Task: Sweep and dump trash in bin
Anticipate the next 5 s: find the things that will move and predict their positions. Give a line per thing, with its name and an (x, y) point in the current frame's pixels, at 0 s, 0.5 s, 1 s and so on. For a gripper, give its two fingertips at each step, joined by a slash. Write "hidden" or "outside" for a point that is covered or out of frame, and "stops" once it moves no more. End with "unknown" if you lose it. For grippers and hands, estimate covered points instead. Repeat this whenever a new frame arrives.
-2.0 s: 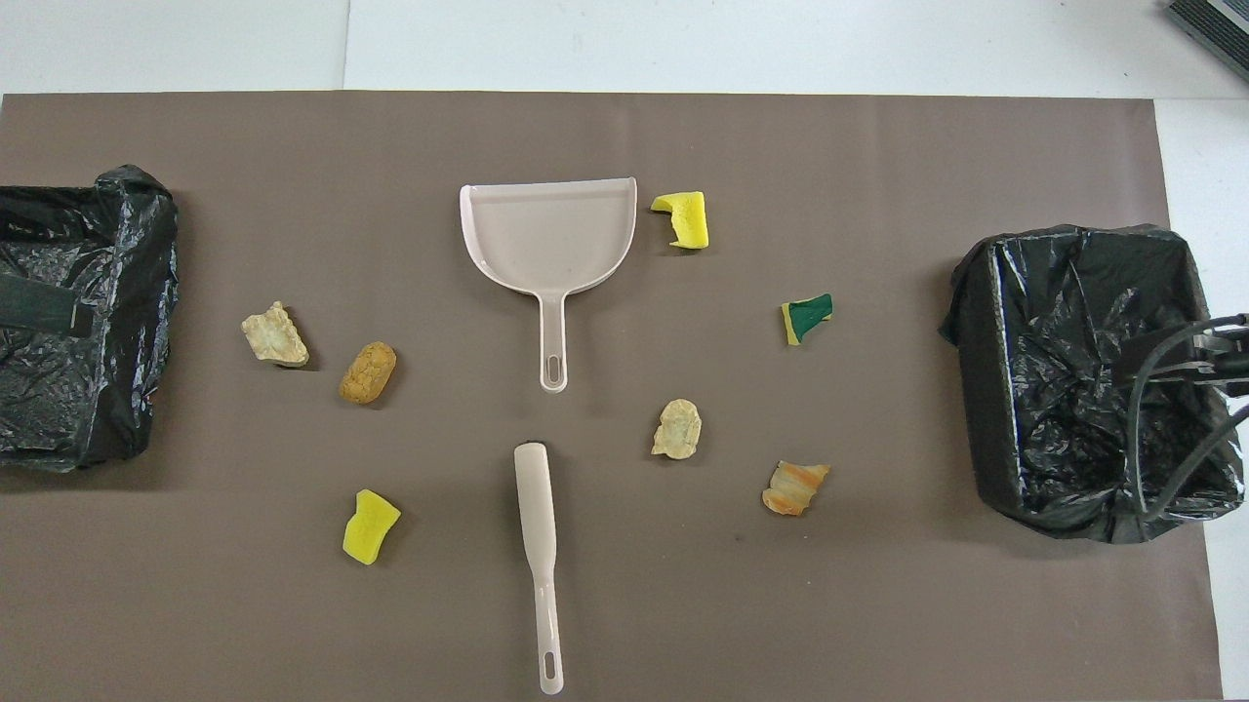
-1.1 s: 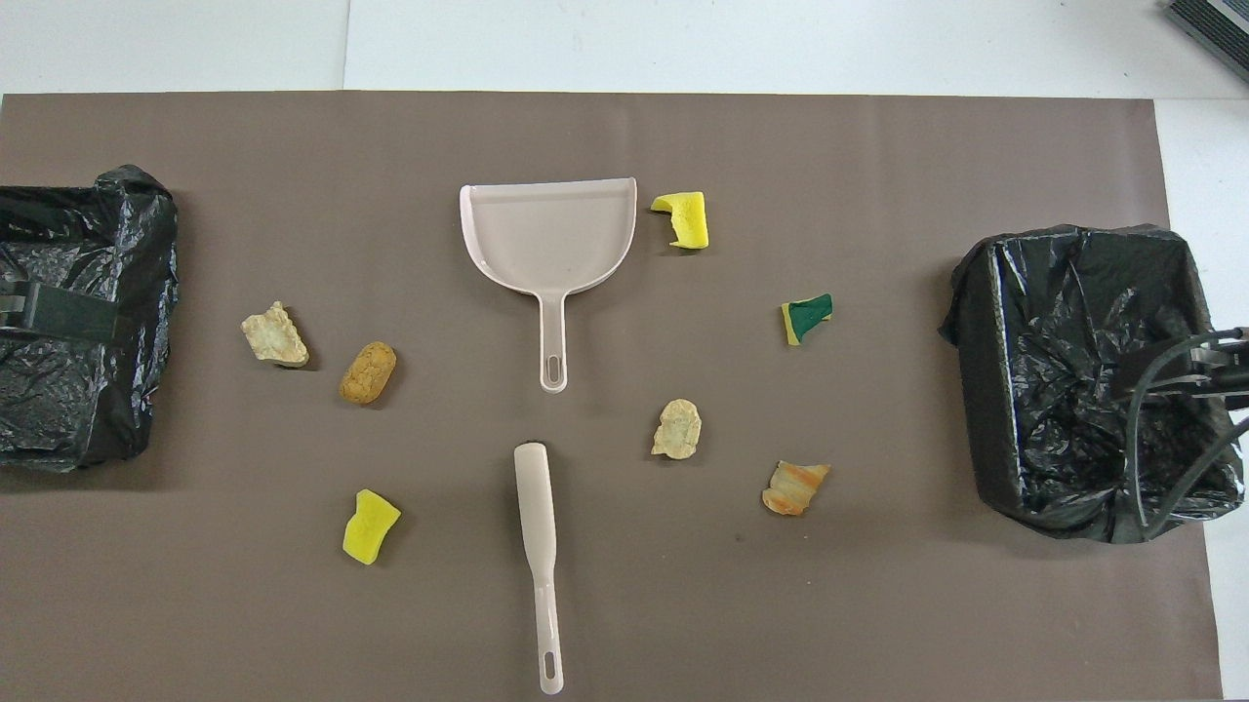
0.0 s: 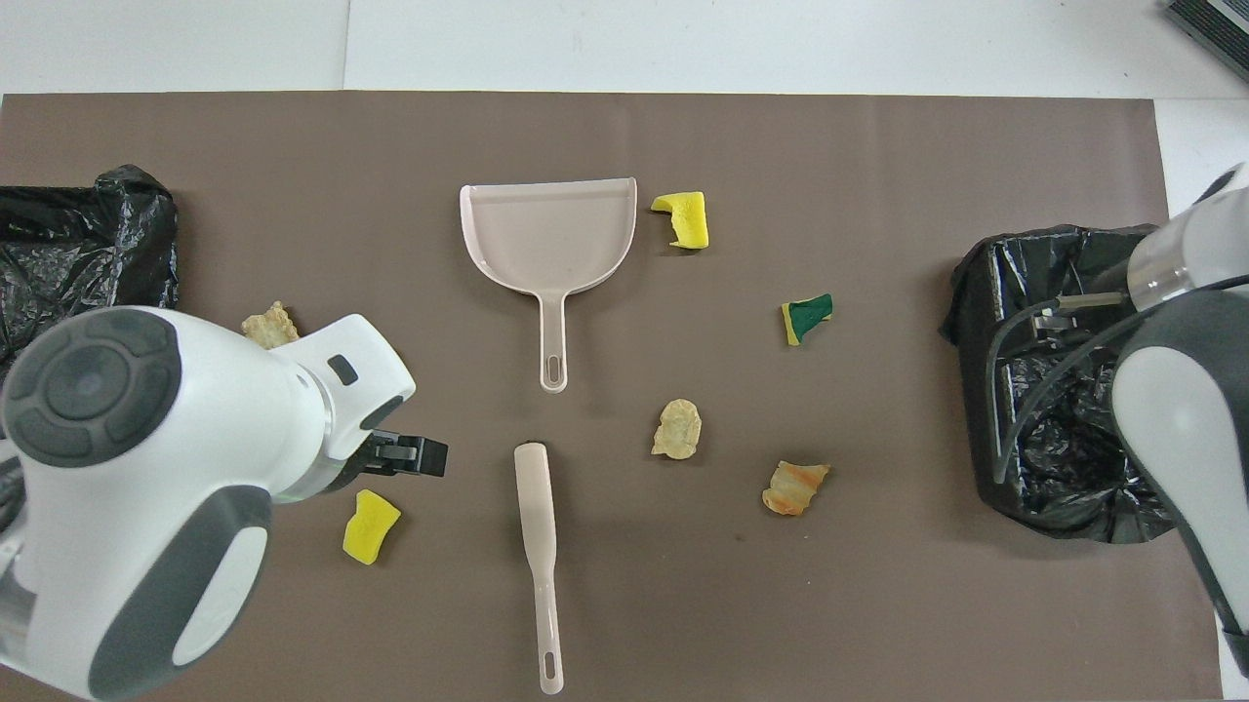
beige hand brush: (541, 562) (541, 562) (547, 560) (556, 557) (530, 541) (401, 480) (272, 420) (223, 396) (211, 388) stops
robot's left gripper: (420, 457)/(326, 449) (516, 536)/(433, 529) (576, 614)/(501, 602) (568, 619)/(517, 609) (556, 582)/(535, 579) (447, 537)/(424, 538) (299, 459)/(275, 463) (224, 429)/(201, 435) stops
robot's right gripper: (1086, 350)/(992, 355) (960, 312)/(876, 327) (894, 308)/(808, 319) (830, 306)/(750, 315) (828, 301)/(748, 310) (824, 295)/(745, 304) (775, 293)/(695, 303) (662, 320)/(588, 327) (595, 315)/(529, 326) (571, 324)/(531, 334) (571, 324)/(547, 329)

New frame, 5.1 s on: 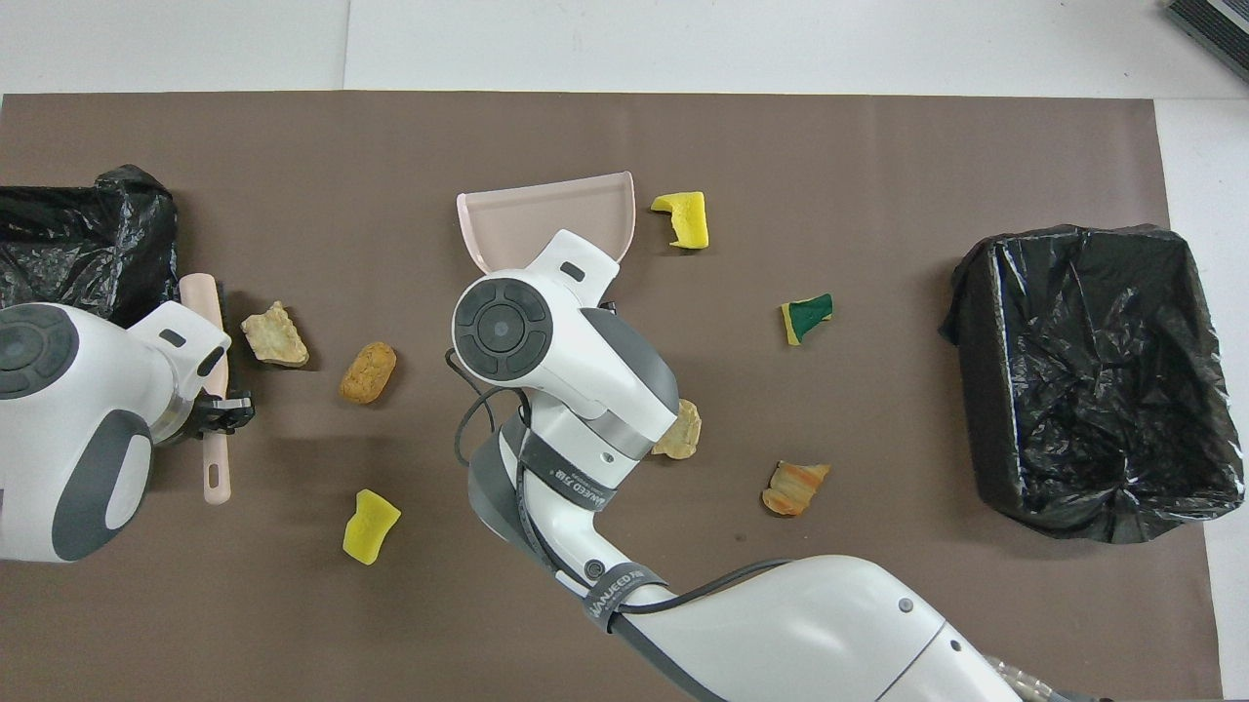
beige dustpan: (550, 257) (582, 228) (596, 264) (599, 329) (586, 374) (582, 375) (587, 384) stops
beige hand brush: (207, 386) (209, 386) (209, 386) (214, 386) (262, 392) (347, 408) (419, 422) (471, 438) (443, 477) (388, 537) (366, 584)
pale bread chunk with striped crust: (275, 335) (275, 335) (275, 335) (278, 336) (315, 347) (396, 370) (498, 385) (588, 394) stops
brown nugget: (369, 372) (369, 372) (369, 372) (369, 372) (380, 375) (431, 387) (510, 420) (573, 452) stops
robot's left gripper: (224, 423)/(201, 428) (223, 424)/(200, 428) (222, 425)/(198, 428) (222, 425)/(199, 427) (264, 429)/(241, 429) (351, 446)/(330, 445) (432, 459)/(412, 458) (490, 468)/(469, 468) (467, 504)/(446, 511) (410, 562)/(388, 574) (395, 619)/(376, 635)
robot's right gripper: (575, 322)/(550, 327) (626, 281)/(601, 290) (663, 287)/(644, 306) (683, 329)/(676, 355) (673, 356)/(673, 382) (674, 353)/(676, 378) (674, 355)/(678, 379) (666, 361)/(671, 386) (676, 358)/(680, 383) stops

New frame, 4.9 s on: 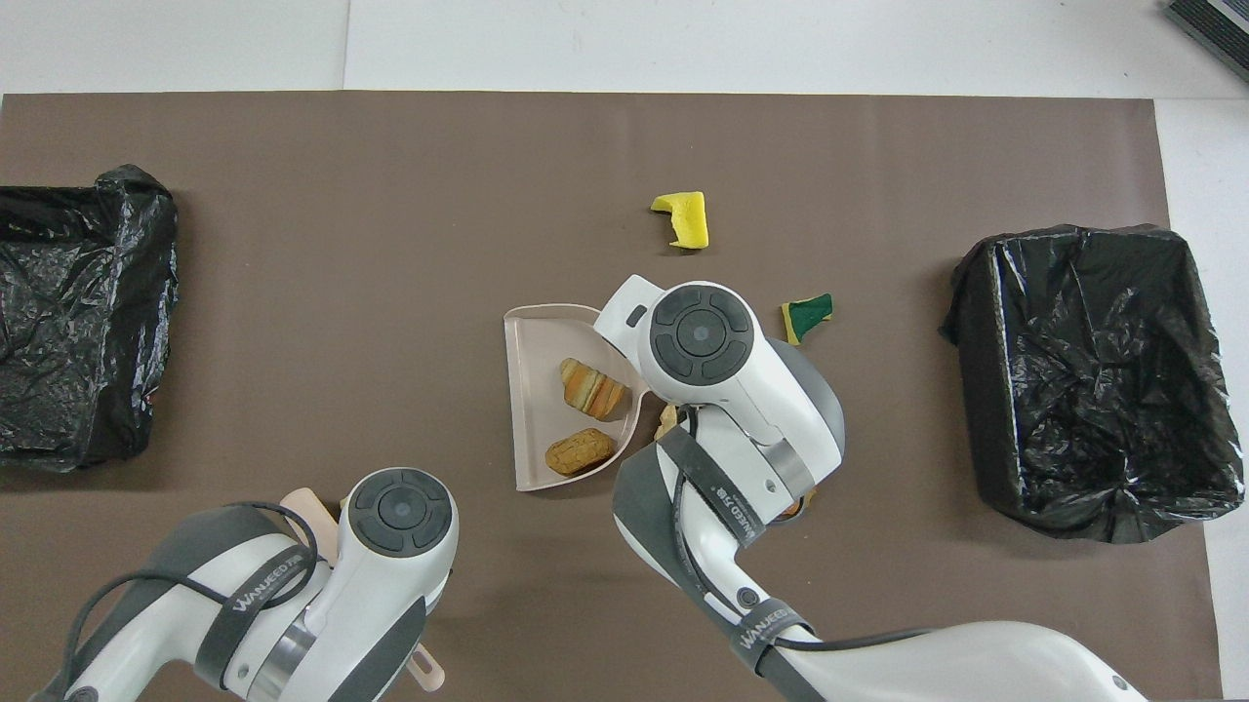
beige dustpan: (586, 392) (586, 392) (580, 386) (574, 375) (581, 372) (590, 365) (650, 333) (782, 298) (974, 328) (1152, 370) (1234, 352)
beige hand brush: (363, 587) (389, 557) (446, 463) (496, 416) (500, 425) (471, 459) (500, 539) (546, 602) stops
pale bread chunk with striped crust: (591, 388) (593, 390) (588, 384) (580, 375) (587, 373) (600, 365) (660, 331) (792, 303) (974, 323) (1157, 353) (1182, 331)
brown nugget: (580, 450) (580, 450) (574, 444) (564, 436) (566, 435) (575, 429) (633, 397) (762, 370) (957, 398) (1142, 427) (1185, 401)
yellow sponge piece with green backing: hidden (379, 495) (452, 397) (526, 343) (554, 334) (558, 326) (617, 287) (747, 251) (919, 274) (1093, 318) (1080, 320)
robot's left gripper: (397, 612)/(378, 627) (422, 588)/(404, 602) (478, 479)/(459, 489) (526, 454)/(505, 456) (507, 464)/(485, 466) (478, 498)/(455, 499) (511, 584)/(489, 585) (557, 648)/(534, 650) (566, 658)/(544, 660) (565, 658)/(537, 660) (574, 636)/(513, 641)
robot's right gripper: (677, 359)/(680, 384) (677, 360)/(681, 385) (678, 360)/(682, 385) (662, 353)/(664, 378) (664, 356)/(666, 381) (681, 348)/(682, 373) (751, 310)/(753, 337) (906, 278)/(907, 308) (1107, 283)/(1115, 314) outside outside

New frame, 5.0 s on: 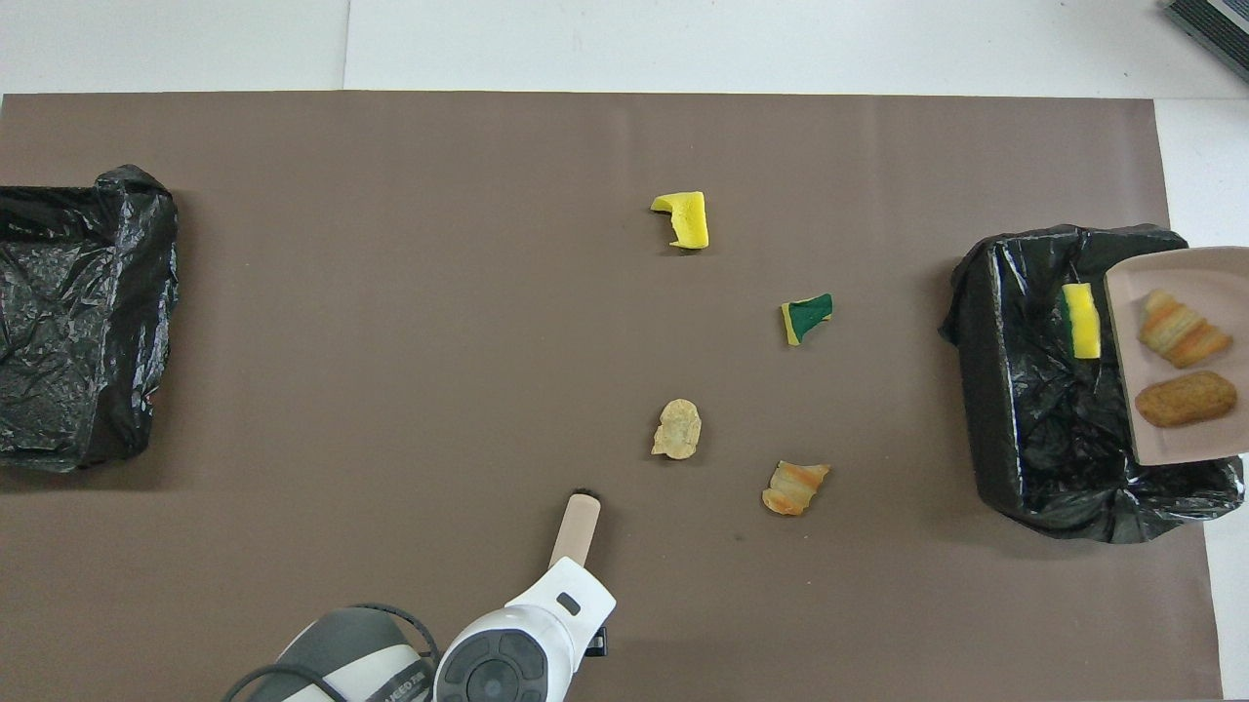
beige dustpan: (1237, 351) (1225, 348) (1234, 338) (1241, 314) (1144, 290) (1004, 254) (836, 236) (691, 224) (606, 245) (578, 266) (562, 285)
pale bread chunk with striped crust: (1183, 330) (1072, 304) (1078, 301) (1093, 316) hidden (1093, 316) hidden (1093, 316) stops
brown nugget: (1187, 400) (1030, 378) (1027, 378) (1027, 378) (1027, 378) (1027, 378) hidden (1027, 378) stops
yellow sponge piece with green backing: (1079, 320) (1044, 327) (1047, 326) (1056, 326) hidden (1056, 326) hidden (1056, 326) stops
robot's left gripper: (575, 632)/(512, 638) (509, 488)/(421, 484) (300, 392)/(188, 379) (104, 344)/outside (51, 322)/outside (64, 324)/outside (69, 343)/outside stops
robot's right gripper: outside outside outside outside outside (1136, 290)/(1118, 319) (921, 299)/(897, 318) (739, 300)/(713, 309) (615, 340)/(590, 345) (601, 339)/(576, 340) (570, 379)/(545, 381)

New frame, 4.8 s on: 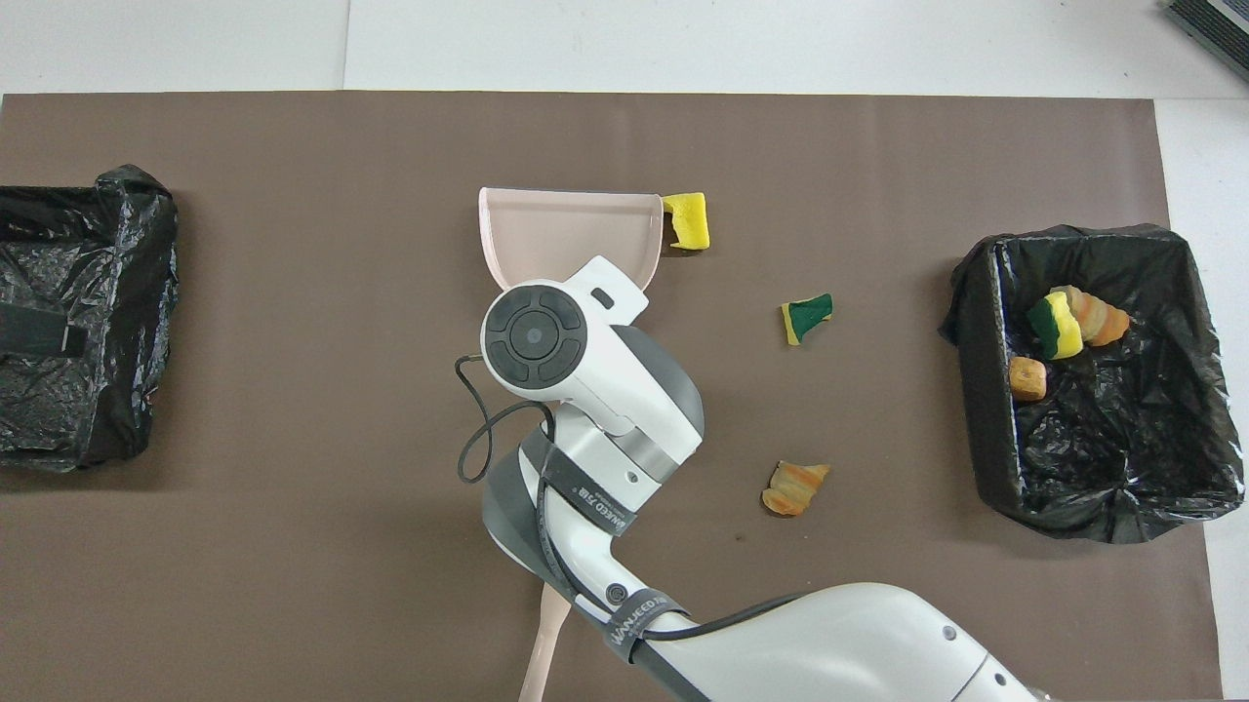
beige dustpan: (570, 271) (550, 306) (543, 318) (543, 318) (543, 318) (543, 318) (543, 318) (526, 310) (494, 305) (464, 327) (466, 354)
beige hand brush: (554, 606) (554, 606) hidden hidden (554, 606) (554, 606) (554, 606) (554, 606) (558, 608) (561, 611) (596, 596)
robot's left gripper: (69, 341)/outside (72, 342)/outside (99, 327)/outside (286, 271)/(187, 251) (464, 288)/(381, 269) (564, 346)/(491, 336) (578, 376)/(511, 367) (540, 377)/(514, 373) (443, 364)/(421, 348) (375, 360)/(366, 335) (376, 379)/(371, 354)
robot's right gripper: (584, 355)/(559, 356) (578, 400)/(531, 406) (595, 423)/(519, 419) (589, 569)/(513, 556) (590, 679)/(516, 661) (595, 687)/(527, 671) (583, 685)/(521, 668) (578, 684)/(524, 669) (570, 679)/(526, 667) (557, 674)/(537, 669) (569, 675)/(548, 670)

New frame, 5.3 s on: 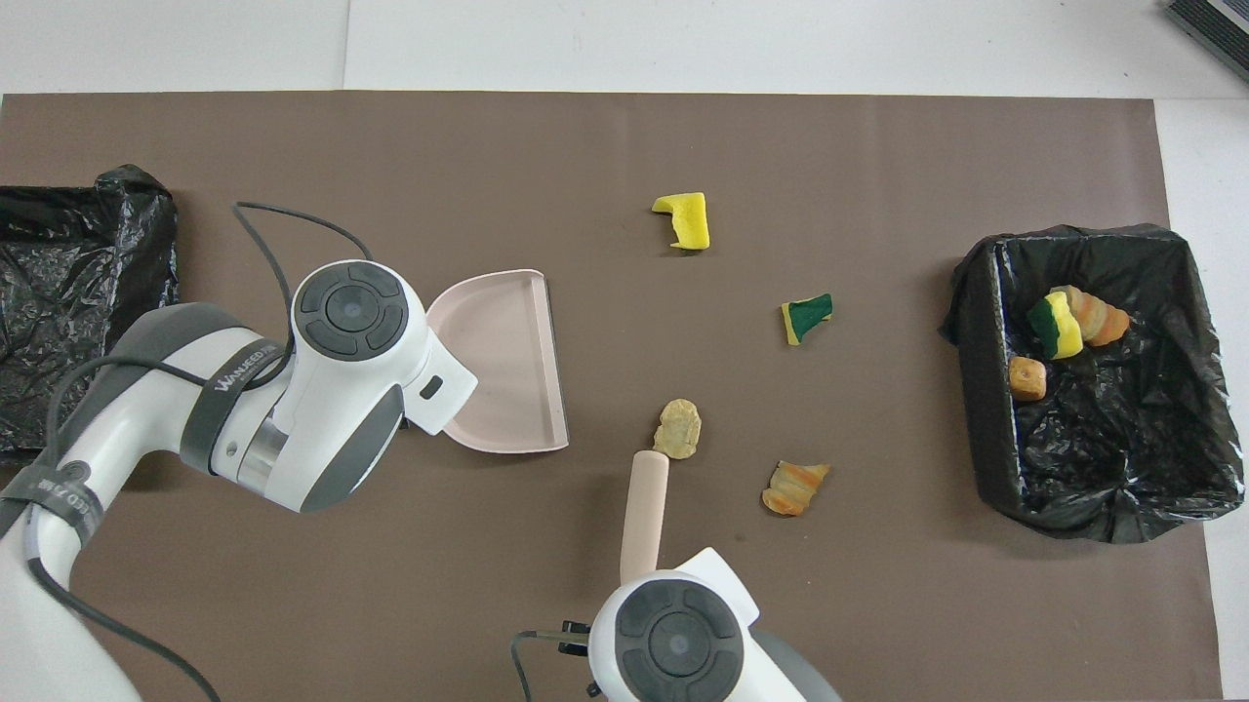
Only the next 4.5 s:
beige dustpan: (482, 367) (480, 374) (477, 380) (475, 383) (473, 387) (468, 391) (465, 392) (460, 390) stops
beige hand brush: (636, 577) (731, 538) (819, 535) (852, 546) (772, 518) (642, 475) (555, 462) (600, 448) (715, 402) (829, 347)
pale yellow food scrap: (677, 429) (677, 429) (677, 429) (677, 429) (675, 428) (612, 390) (517, 353) (499, 346) stops
orange striped croissant piece: (794, 487) (794, 487) (794, 487) (794, 487) (737, 472) (620, 437) (530, 417) (518, 412) stops
robot's left gripper: (396, 386)/(393, 360) (390, 393)/(389, 367) (387, 399)/(385, 373) (384, 402)/(382, 376) (382, 404)/(381, 378) (377, 407)/(376, 382) (375, 408)/(374, 382) (372, 406)/(371, 380) stops
robot's right gripper: (640, 651)/(617, 647) (741, 591)/(717, 588) (842, 584)/(820, 577) (860, 603)/(839, 598) (780, 574)/(761, 568) (631, 526)/(613, 520) (544, 516)/(525, 511) (595, 512)/(574, 510) (727, 472)/(705, 472) (861, 373)/(841, 377)

